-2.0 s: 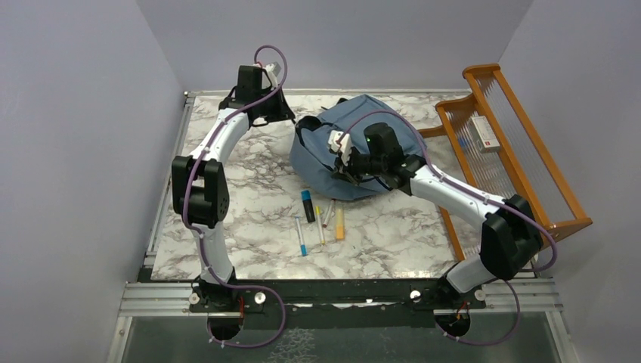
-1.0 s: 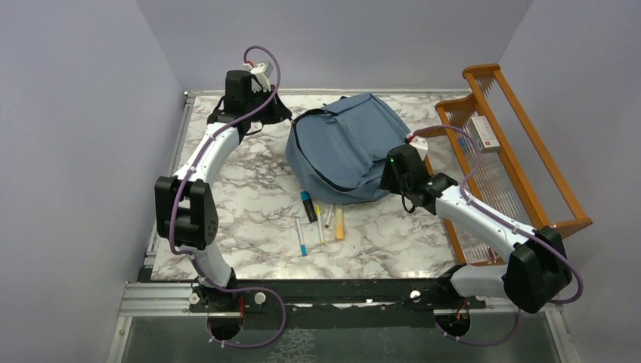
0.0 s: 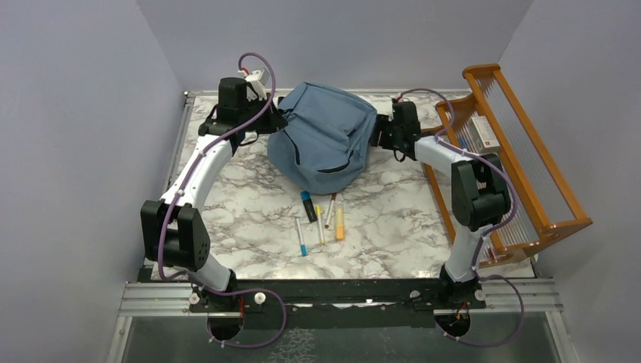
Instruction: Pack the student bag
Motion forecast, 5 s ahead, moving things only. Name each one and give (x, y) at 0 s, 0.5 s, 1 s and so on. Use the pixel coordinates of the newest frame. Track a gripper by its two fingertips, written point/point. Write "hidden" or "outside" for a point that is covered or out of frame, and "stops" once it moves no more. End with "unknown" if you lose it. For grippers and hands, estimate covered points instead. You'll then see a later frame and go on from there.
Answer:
robot's left gripper: (288, 122)/(288, 122) (289, 130)/(289, 130) (289, 131)/(289, 131) (289, 132)/(289, 132) (285, 130)/(285, 130) (270, 123)/(270, 123) (274, 115)/(274, 115) (281, 110)/(281, 110) (262, 89)/(273, 84) (263, 133)/(275, 128) (295, 125)/(308, 126)
robot's right gripper: (370, 141)/(385, 143) (331, 143)/(346, 136) (294, 158)/(309, 148) (286, 160)/(293, 155) (291, 161)/(291, 161) (298, 162)/(298, 162) (303, 165)/(303, 165) (303, 164)/(304, 164) (288, 137)/(289, 136) (298, 170)/(304, 162) (345, 159)/(359, 157)

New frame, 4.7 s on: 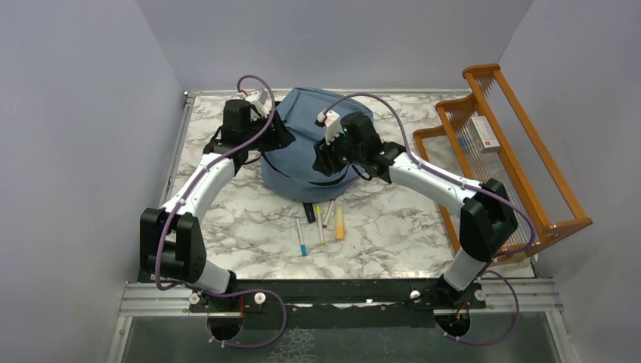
robot's left gripper: (280, 139)/(293, 137) (314, 112)/(328, 115) (340, 123)/(355, 131) (337, 130)/(352, 140) (342, 135)/(354, 144) (342, 139)/(346, 143) (345, 140)/(345, 140) (344, 138)/(344, 139) stops
robot's right gripper: (314, 166)/(323, 158) (367, 159)/(382, 163) (360, 155)/(374, 164) (362, 161)/(365, 163) stops

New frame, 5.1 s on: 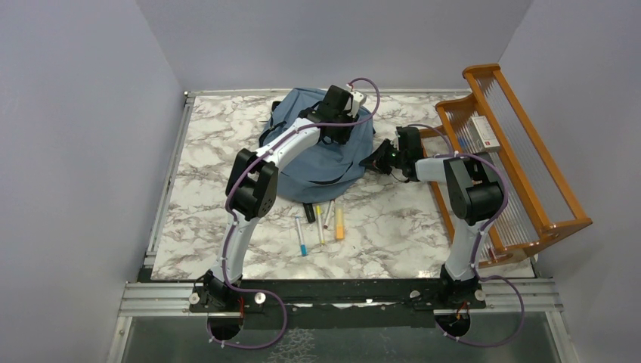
robot's left gripper: (341, 135)/(348, 139) (340, 139)/(346, 143) (342, 142)/(342, 142) (340, 140)/(340, 140) (336, 139)/(340, 141) (336, 139)/(336, 139) (332, 138)/(332, 138) (316, 126)/(316, 126) (288, 115)/(288, 115) (282, 112)/(282, 112) (272, 113)/(283, 111)
robot's right gripper: (361, 164)/(362, 164) (361, 164)/(362, 164) (361, 164)/(362, 164) (361, 164)/(362, 164) (361, 164)/(362, 164) (361, 164)/(362, 165) (361, 164)/(361, 165) (361, 164)/(361, 165) (361, 164)/(361, 165) (360, 164)/(361, 165) (357, 150)/(364, 152)

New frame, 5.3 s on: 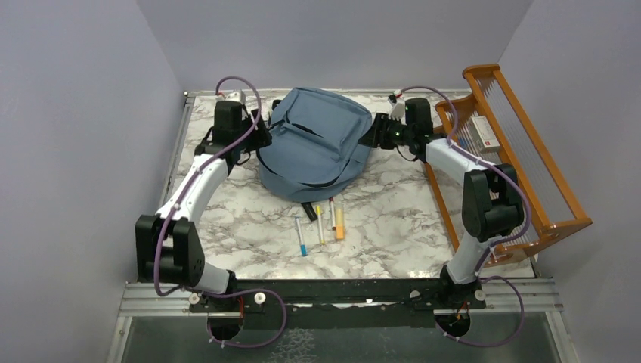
blue backpack: (314, 144) (314, 144) (314, 144) (314, 144) (314, 144) (314, 144) (316, 143) (324, 134) (326, 137) (325, 145) (326, 146)
robot's left gripper: (253, 141)/(271, 136) (251, 168)/(270, 158) (259, 172)/(277, 163) (261, 176)/(278, 166) (261, 177)/(279, 168) (264, 177)/(278, 170) (275, 174)/(275, 173) (285, 132)/(285, 132) (277, 115)/(277, 115) (267, 127)/(273, 125) (259, 145)/(274, 139)
robot's right gripper: (360, 141)/(368, 142) (332, 121)/(345, 116) (315, 126)/(327, 116) (309, 133)/(320, 122) (309, 137)/(320, 127) (316, 127)/(316, 127) (317, 111)/(317, 111) (329, 96)/(329, 96) (345, 104)/(345, 104) (343, 112)/(343, 112) (338, 112)/(338, 112)

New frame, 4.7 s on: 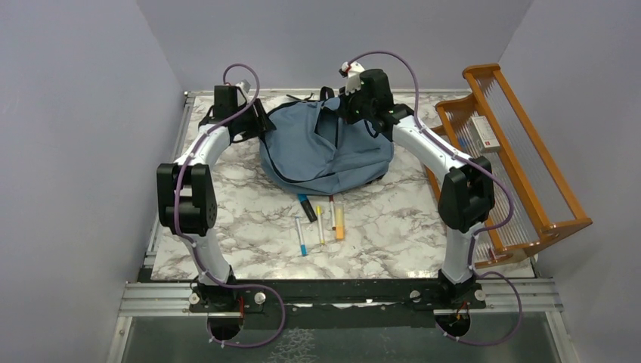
black highlighter with blue cap: (307, 207) (307, 207) (307, 207) (307, 207) (307, 207) (307, 208) (313, 217) (316, 196) (319, 152) (329, 136) hidden
robot's left gripper: (263, 131)/(275, 127) (272, 155)/(287, 150) (300, 197)/(314, 192) (299, 205)/(313, 201) (299, 205)/(312, 201) (303, 204)/(309, 203) (313, 205)/(319, 205) (319, 193)/(325, 193) (315, 145)/(320, 144) (325, 135)/(330, 134) (332, 124)/(338, 123)

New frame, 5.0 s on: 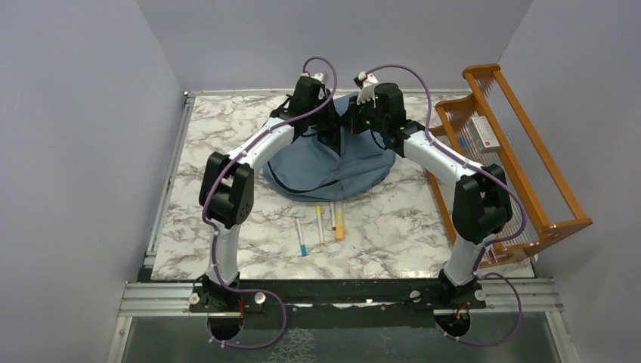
white pen with blue cap: (301, 237) (301, 237) (301, 237) (301, 237) (301, 237) (301, 237) (301, 237) (301, 237) (301, 233) (313, 204) (319, 162)
robot's left gripper: (334, 123)/(340, 122) (331, 128)/(343, 126) (317, 118)/(330, 116) (293, 156)/(307, 154) (289, 216)/(303, 214) (291, 224)/(305, 223) (292, 230)/(305, 229) (293, 230)/(302, 231) (300, 228)/(303, 228) (315, 197)/(318, 198) (315, 150)/(317, 149)

